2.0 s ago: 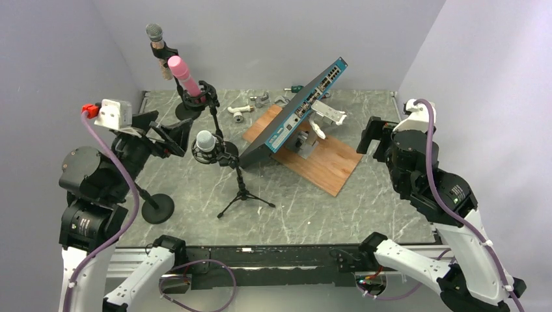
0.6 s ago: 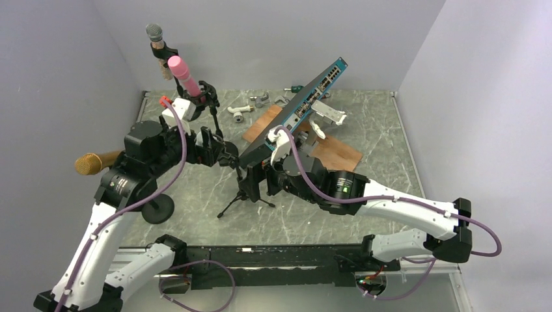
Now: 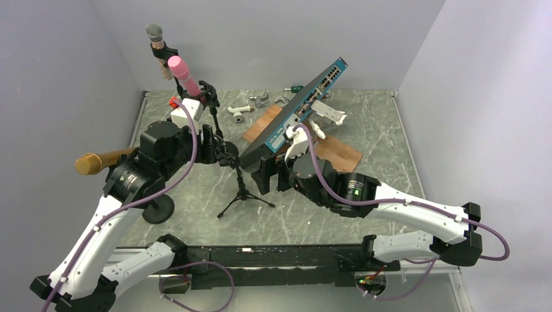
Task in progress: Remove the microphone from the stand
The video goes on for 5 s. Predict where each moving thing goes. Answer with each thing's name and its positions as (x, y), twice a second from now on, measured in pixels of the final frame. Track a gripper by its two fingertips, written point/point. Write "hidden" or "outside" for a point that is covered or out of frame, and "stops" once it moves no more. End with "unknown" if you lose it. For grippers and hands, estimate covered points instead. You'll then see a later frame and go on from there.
white microphone: hidden hidden hidden (200, 132) (189, 122) (211, 135) (247, 157) (255, 170) (296, 168) (342, 174) (362, 177)
robot's left gripper: (197, 137)/(217, 142) (200, 137)/(215, 141) (199, 133)/(214, 137) (190, 117)/(206, 121) (170, 104)/(187, 110) (195, 114)/(208, 126) (237, 133)/(243, 143) (247, 137)/(252, 145) (203, 123)/(226, 139) stops
robot's right gripper: (252, 173)/(279, 162) (267, 161)/(297, 159) (279, 165)/(309, 161) (275, 170)/(304, 164) (270, 173)/(299, 165) (254, 186)/(278, 171) (249, 193)/(266, 173) (253, 188)/(257, 183) (288, 185)/(294, 181) (334, 191)/(341, 194) (359, 179)/(365, 184)

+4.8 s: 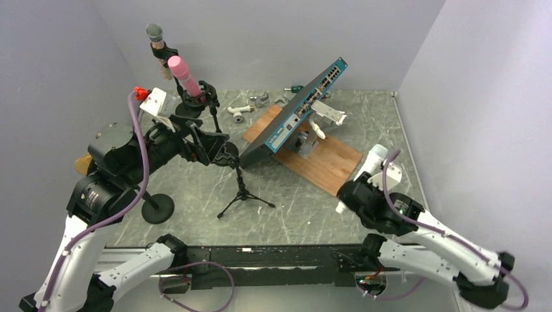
robot's left gripper: (203, 122)/(228, 135) (202, 126)/(226, 140) (204, 127)/(228, 142) (205, 127)/(228, 142) (205, 131)/(228, 146) (205, 132)/(229, 147) (212, 134)/(235, 148) (209, 138)/(232, 153) (205, 142)/(228, 157) (200, 142)/(224, 159) (199, 142)/(224, 158)
robot's right gripper: (350, 187)/(357, 191) (353, 181)/(360, 186) (352, 184)/(357, 188) (344, 182)/(353, 190) (345, 178)/(362, 192) (347, 174)/(367, 189) (287, 191)/(307, 196) (240, 186)/(250, 191) (235, 182)/(243, 187) stops

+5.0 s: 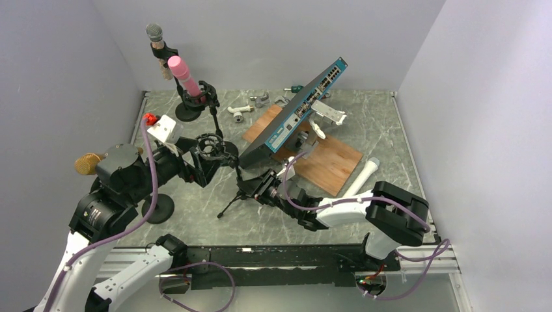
robot's left gripper: (199, 142)/(224, 158) (199, 141)/(223, 157) (199, 140)/(224, 156) (190, 138)/(216, 153) (178, 137)/(207, 150) (179, 136)/(208, 149) (191, 135)/(218, 148) (217, 142)/(232, 150) (233, 156)/(242, 160) (232, 163)/(243, 169) (210, 140)/(234, 152)
robot's right gripper: (238, 184)/(241, 186) (237, 184)/(240, 185) (234, 181)/(239, 182) (243, 180)/(249, 179) (251, 181)/(256, 179) (254, 181)/(258, 178) (252, 199)/(273, 182) (275, 194)/(299, 182) (279, 196)/(303, 186) (275, 199)/(299, 189) (265, 206)/(290, 195)

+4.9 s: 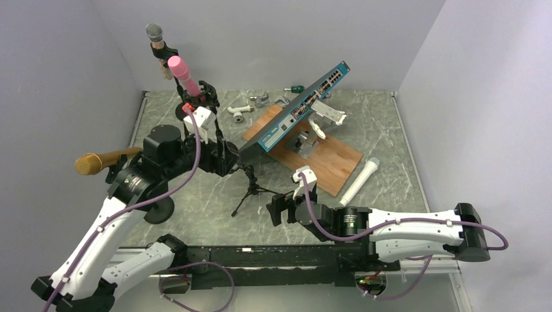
pink microphone: (185, 78) (185, 78) hidden hidden hidden hidden (178, 65) (233, 114) (268, 178) (276, 194) (280, 193)
robot's left gripper: (218, 146)/(239, 157) (187, 130)/(217, 141) (181, 101)/(213, 100) (170, 88)/(197, 79) (175, 77)/(193, 71) (175, 64)/(189, 60) (174, 43)/(192, 41) (233, 95)/(243, 104) (279, 179)/(281, 189) (284, 180)/(286, 188) (286, 179)/(289, 186)
robot's right gripper: (267, 204)/(291, 193) (265, 206)/(289, 195) (271, 205)/(295, 196) (277, 202)/(300, 195) (280, 202)/(304, 196) (280, 203)/(304, 197) (280, 203)/(305, 197) (281, 201)/(301, 191) (264, 210)/(279, 194) (274, 202)/(284, 193) (270, 198)/(278, 192)

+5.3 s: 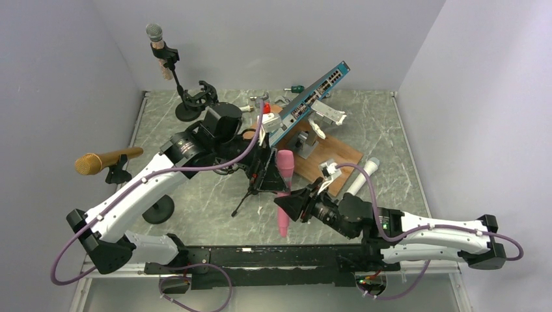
pink microphone: (284, 191) (321, 204) (347, 180) (372, 185) (370, 189) stops
robot's left gripper: (282, 173)/(288, 190) (230, 139)/(248, 164) (222, 131)/(245, 152) (218, 135)/(241, 157) (210, 134)/(234, 156) (187, 130)/(216, 147) (193, 128)/(223, 140) (203, 111)/(233, 120) (205, 91)/(218, 91) (209, 106)/(214, 107) (211, 101)/(218, 102)
robot's right gripper: (276, 198)/(282, 194) (314, 205)/(321, 206) (342, 181)/(351, 185) (367, 184)/(375, 190) (366, 190)/(372, 195) (361, 187)/(372, 197) (358, 186)/(371, 197) (358, 180)/(374, 195) (357, 177)/(372, 191) (355, 179)/(370, 192) (353, 179)/(368, 192)

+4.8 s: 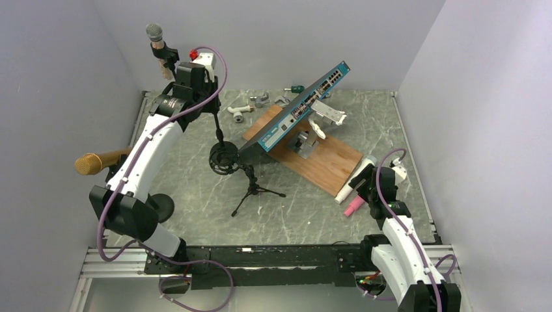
black round-base stand with shock mount: (212, 121) (212, 121) (213, 123) (213, 127) (213, 134) stops
robot's left gripper: (210, 102)/(218, 103) (212, 103)/(216, 103) (215, 101)/(218, 101) (216, 105)/(218, 105) (218, 123)/(221, 123) (203, 118)/(228, 118) (179, 117)/(208, 119) (84, 129)/(125, 117) (63, 169)/(98, 143) (78, 171)/(106, 147) (93, 161)/(107, 148)

